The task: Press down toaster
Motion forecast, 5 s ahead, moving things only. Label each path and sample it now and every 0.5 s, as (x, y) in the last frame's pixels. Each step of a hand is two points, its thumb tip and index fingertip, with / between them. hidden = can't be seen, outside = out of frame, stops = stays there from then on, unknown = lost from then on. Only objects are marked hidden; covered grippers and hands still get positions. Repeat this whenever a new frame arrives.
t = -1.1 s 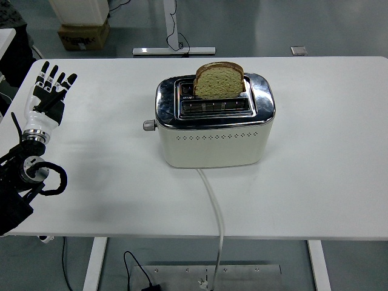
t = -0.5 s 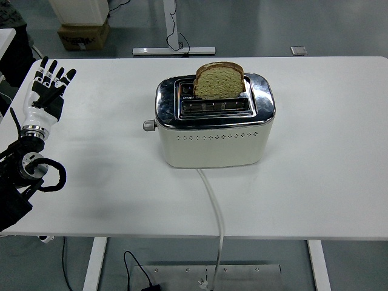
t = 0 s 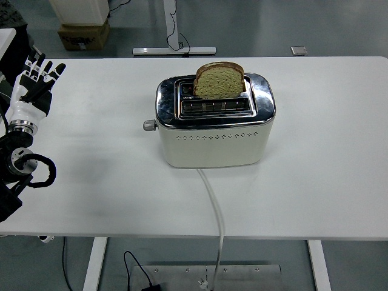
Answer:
black and white robot hand: (64, 65)/(34, 52) (71, 71)/(42, 54) (81, 82)/(53, 58) (78, 94)/(56, 63) (82, 110)/(65, 71) (80, 110)/(71, 61) (80, 123)/(85, 68) (85, 142)/(101, 87) (101, 156)/(126, 103) (111, 167)/(139, 115) (116, 170)/(146, 119)

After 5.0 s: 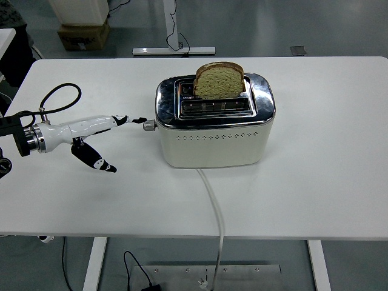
slice of bread: (219, 84) (219, 84) (219, 90) (219, 95) (219, 99) (218, 101) (219, 84) stops
silver toaster lever: (149, 126) (149, 126) (150, 130) (152, 134) (153, 139) (153, 141) (149, 126) stops
black and white robot hand: (116, 170)/(146, 119) (117, 174)/(147, 123) (121, 177)/(151, 127) (122, 182)/(151, 132) (124, 185)/(152, 136) (124, 189)/(152, 139) (121, 190)/(146, 141) (111, 168)/(127, 115) (96, 128)/(92, 76) (87, 91)/(67, 52) (71, 74)/(45, 48)

